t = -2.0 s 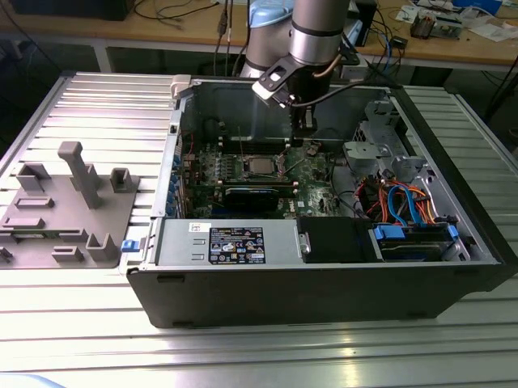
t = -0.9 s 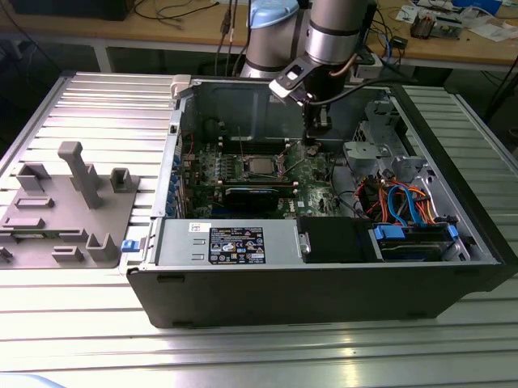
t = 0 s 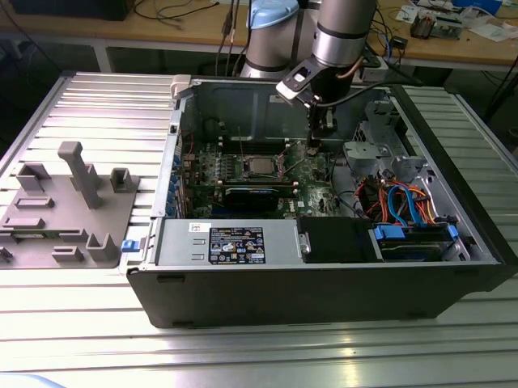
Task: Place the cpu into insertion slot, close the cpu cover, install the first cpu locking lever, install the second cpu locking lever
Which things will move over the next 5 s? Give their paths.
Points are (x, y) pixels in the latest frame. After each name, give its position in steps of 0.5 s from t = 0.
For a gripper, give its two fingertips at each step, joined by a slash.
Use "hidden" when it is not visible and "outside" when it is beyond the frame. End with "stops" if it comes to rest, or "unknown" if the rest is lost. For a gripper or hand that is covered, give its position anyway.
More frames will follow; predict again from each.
black robot gripper: (314, 147)/(314, 144) (314, 149)/(314, 146) (313, 152)/(313, 149) (311, 152)/(311, 149) (310, 153)/(310, 150) (310, 153)/(310, 150) (310, 153)/(310, 150) (308, 153)/(308, 150) (305, 153)/(305, 150) stops

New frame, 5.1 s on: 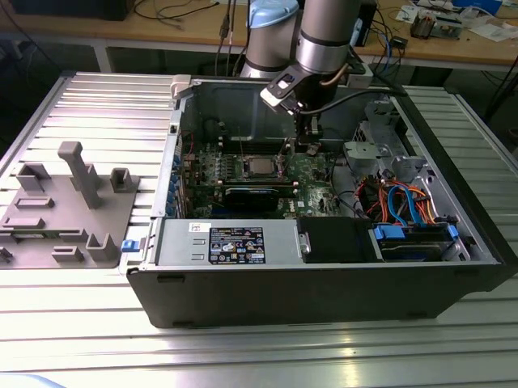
metal CPU socket cover: (287, 154) (286, 154) (285, 154) (284, 154) (283, 154) (281, 155) (280, 155) (278, 155) (273, 158) (262, 166) (262, 166)
black robot gripper: (301, 153)/(301, 150) (300, 153)/(300, 150) (298, 153)/(298, 150) (297, 153)/(297, 150) (295, 153)/(295, 150) (294, 153)/(294, 150) (293, 153)/(293, 150) (293, 153)/(293, 150) (292, 153)/(292, 150) (292, 153)/(292, 150) (288, 154)/(288, 151)

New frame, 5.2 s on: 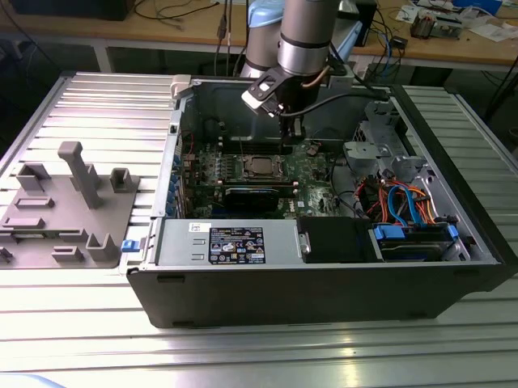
black robot gripper: (286, 154)/(286, 151) (279, 155)/(279, 152) (272, 157)/(272, 154) (266, 160)/(266, 157) (262, 162)/(262, 159) (258, 164)/(258, 161) (255, 165)/(255, 162) (254, 165)/(254, 162) (253, 166)/(253, 162) stops

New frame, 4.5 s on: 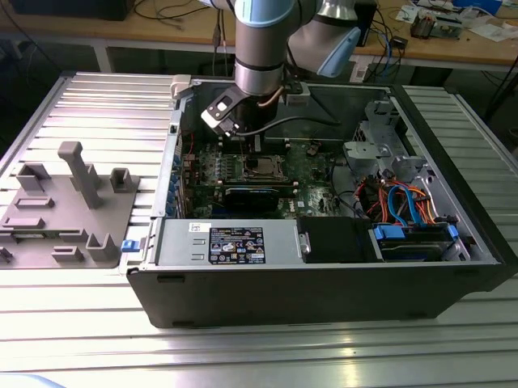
black robot gripper: (252, 168)/(252, 165) (252, 169)/(252, 166) (253, 169)/(253, 166) (254, 167)/(254, 164) (258, 167)/(258, 164) (262, 167)/(262, 164) (263, 167)/(263, 164) (263, 167)/(263, 164) (263, 166)/(263, 163) (263, 162)/(263, 159) (264, 156)/(264, 153)

